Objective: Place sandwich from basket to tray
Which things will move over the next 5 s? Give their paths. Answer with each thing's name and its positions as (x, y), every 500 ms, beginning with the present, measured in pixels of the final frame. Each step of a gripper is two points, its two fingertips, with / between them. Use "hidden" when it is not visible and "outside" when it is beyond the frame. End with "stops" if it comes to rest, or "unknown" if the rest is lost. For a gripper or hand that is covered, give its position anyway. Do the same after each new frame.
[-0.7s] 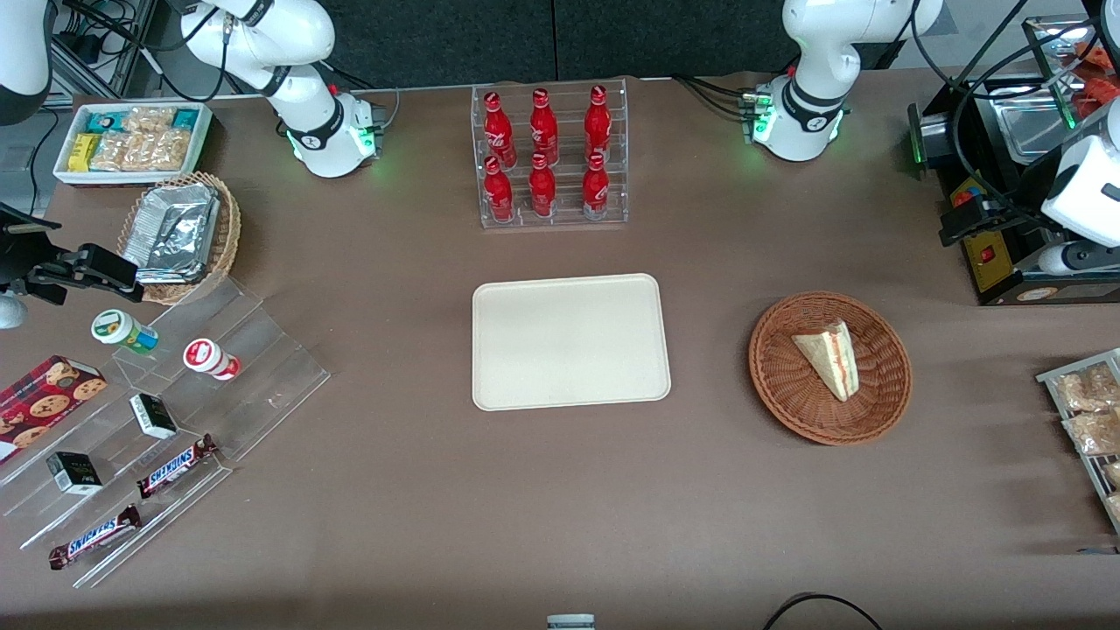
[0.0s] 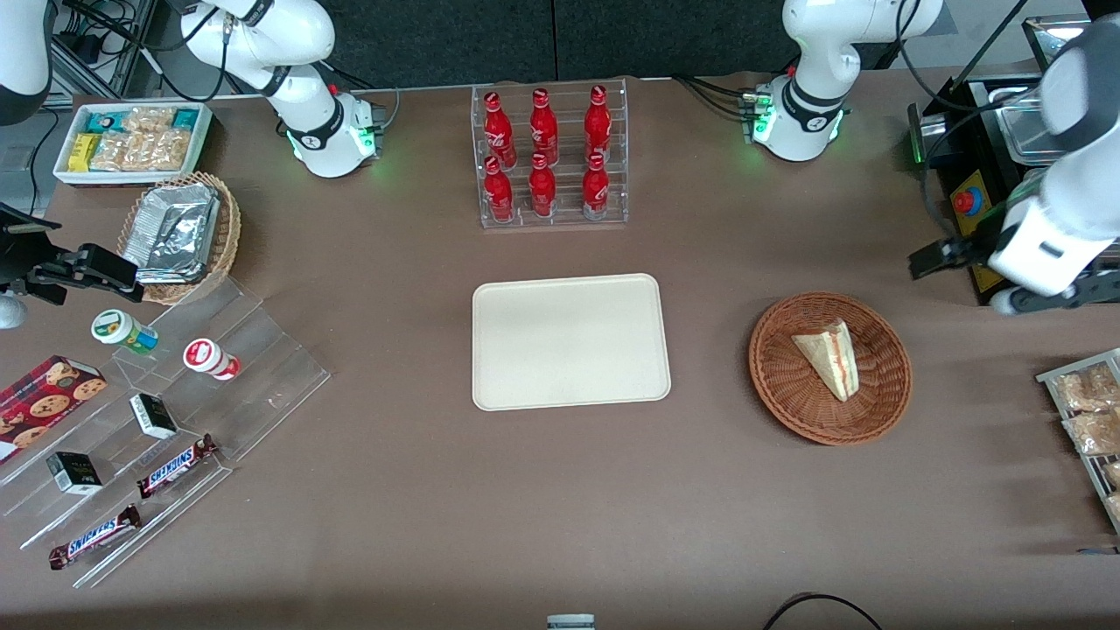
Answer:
wrapped triangular sandwich: (831, 357) (831, 357) (831, 357) (831, 357) (831, 357) (831, 357) (805, 357) (739, 355) (672, 354) (625, 351) (591, 347)
gripper: (917, 271)/(980, 259) (859, 324)/(904, 295) (839, 349)/(879, 321) (826, 353)/(864, 327) (815, 350)/(848, 329) (824, 345)/(836, 337) (817, 333)/(824, 330) (749, 310)/(758, 309) (672, 318)/(681, 317) (615, 333)/(623, 332) (592, 326)/(600, 325)

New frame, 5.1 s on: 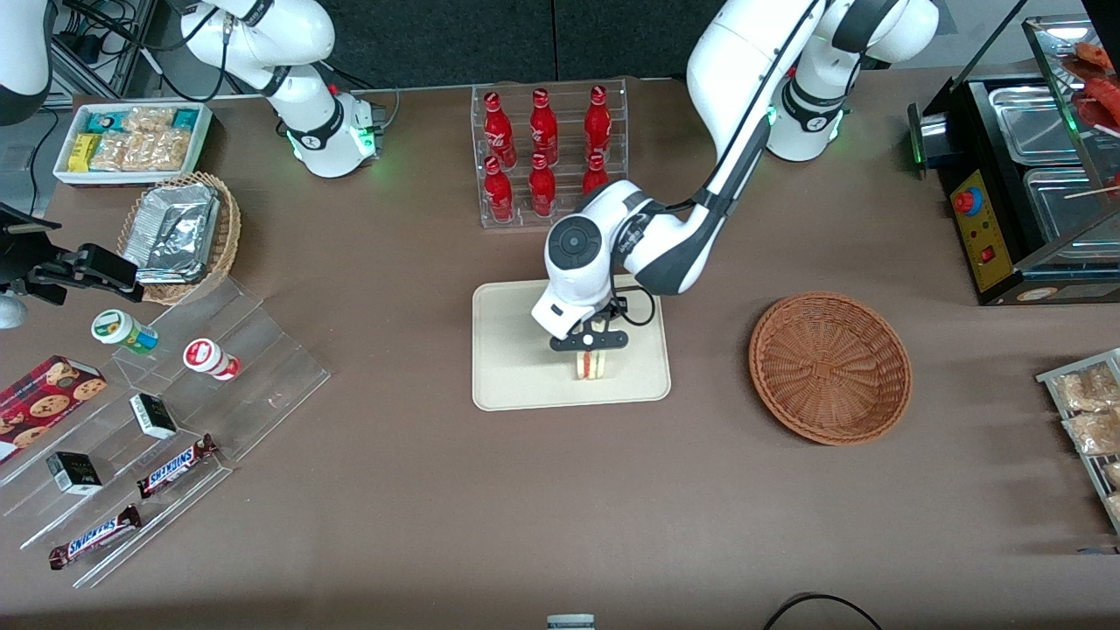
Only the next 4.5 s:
gripper: (589, 324)/(597, 323) (582, 318)/(589, 317) (581, 323)/(588, 322) (567, 324)/(601, 321) (559, 326)/(604, 321) (580, 328)/(629, 325) (661, 325)/(716, 330) (779, 313)/(841, 319) (823, 299)/(886, 300) (854, 298)/(918, 295)

